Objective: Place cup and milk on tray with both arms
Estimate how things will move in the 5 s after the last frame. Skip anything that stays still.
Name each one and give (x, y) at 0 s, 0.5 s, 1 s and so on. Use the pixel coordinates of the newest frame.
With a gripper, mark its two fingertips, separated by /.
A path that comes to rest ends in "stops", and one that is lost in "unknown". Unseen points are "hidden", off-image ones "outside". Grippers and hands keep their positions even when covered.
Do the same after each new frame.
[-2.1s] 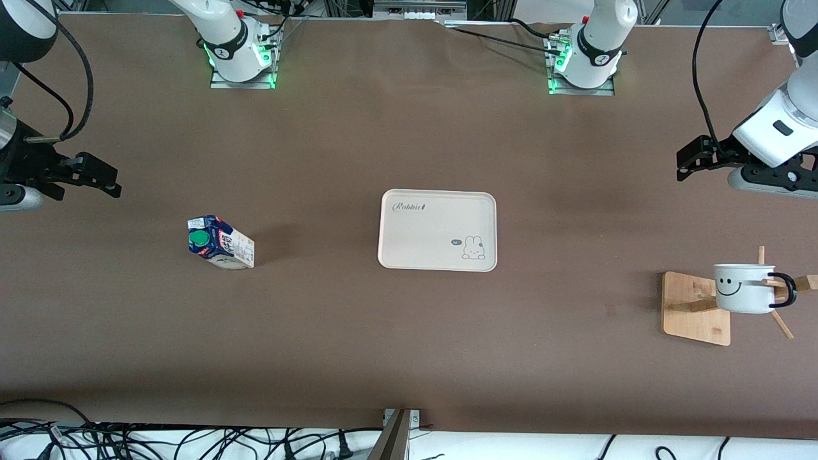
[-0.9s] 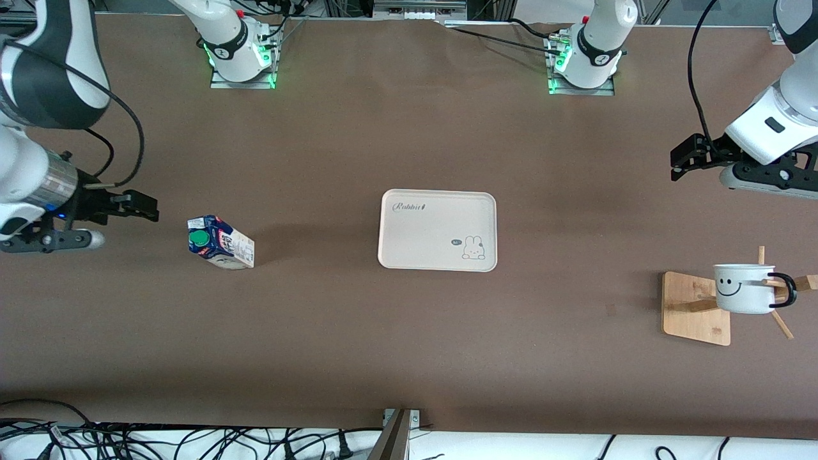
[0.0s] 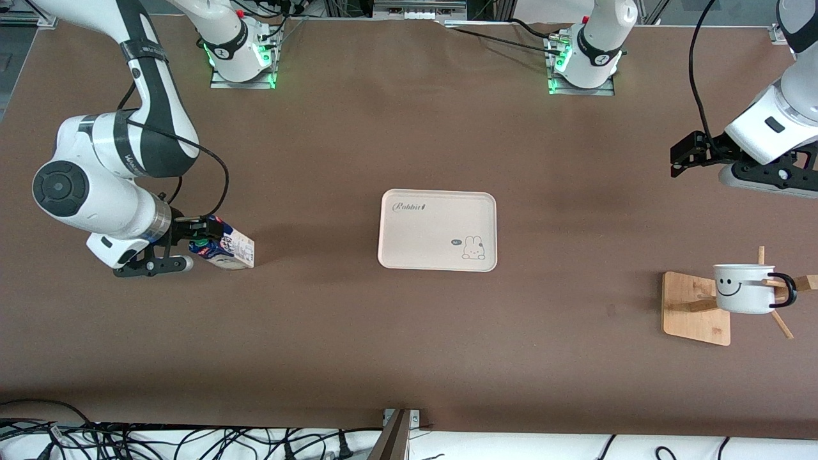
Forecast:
blue and white milk carton: (222, 243) (222, 243) (228, 244) (277, 240) (352, 224) (404, 213) stops
robot's left gripper: (674, 173)/(726, 181) (668, 173)/(720, 182) (667, 173)/(720, 182) (667, 173)/(719, 182) (658, 172)/(710, 183) (658, 179)/(709, 188) (656, 192)/(706, 197) (694, 233)/(745, 233) (706, 250)/(753, 246) (710, 254)/(752, 247) (712, 264)/(744, 256)
robot's right gripper: (177, 242)/(217, 238) (185, 239)/(221, 236) (199, 239)/(217, 237) (253, 229)/(271, 227) (375, 197)/(394, 197) (386, 205)/(405, 205) (380, 206)/(416, 207) (387, 202)/(426, 206) (296, 207)/(340, 212) (183, 199)/(229, 201) (124, 169)/(173, 168)

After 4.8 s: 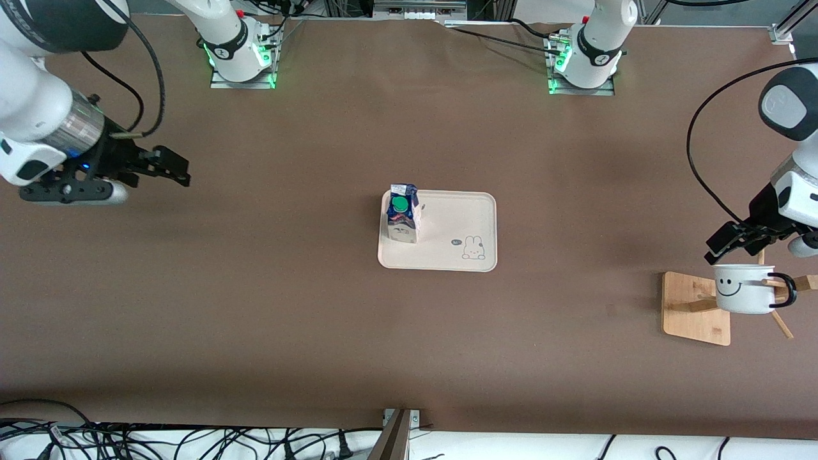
white smiley mug: (749, 287) (749, 287) (749, 288) (750, 291) (747, 292) (732, 289) (717, 285) (689, 280) (641, 260) (590, 227) (538, 205)
robot's left gripper: (710, 261)/(747, 253) (727, 269)/(754, 261) (720, 277)/(737, 267) (722, 287)/(726, 284) (724, 287)/(726, 286) (718, 283)/(720, 282) (698, 274)/(701, 273) (663, 268)/(666, 268) (626, 249)/(630, 250) (579, 201)/(583, 202) (517, 177)/(521, 177)
robot's right gripper: (137, 184)/(184, 184) (119, 156)/(168, 156) (110, 161)/(161, 159) (107, 165)/(158, 164) (117, 164)/(170, 161) stops

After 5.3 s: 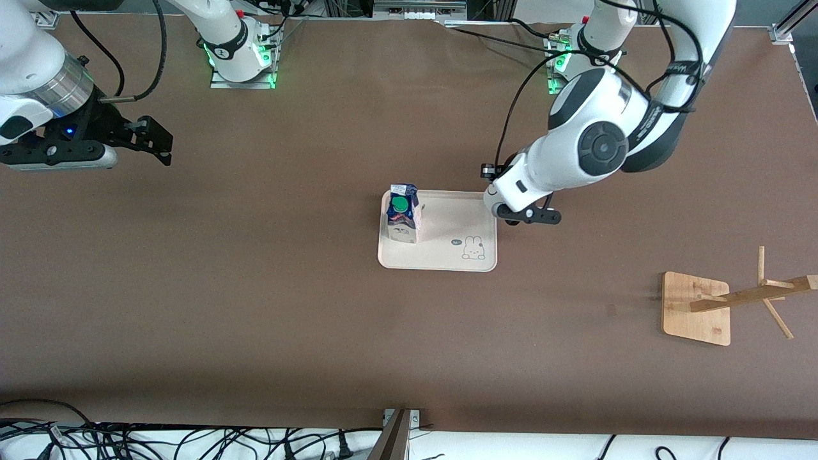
white smiley mug: (504, 199) (483, 198) hidden hidden hidden (479, 212) stops
robot's left gripper: (492, 180)/(496, 180) (457, 189)/(461, 190) (464, 205)/(467, 205) (458, 208)/(462, 208) (449, 212)/(469, 212) (448, 227)/(483, 225) (500, 226)/(541, 230) (569, 212)/(614, 224) (637, 192)/(690, 203) (679, 171)/(730, 176) (667, 171)/(718, 175)

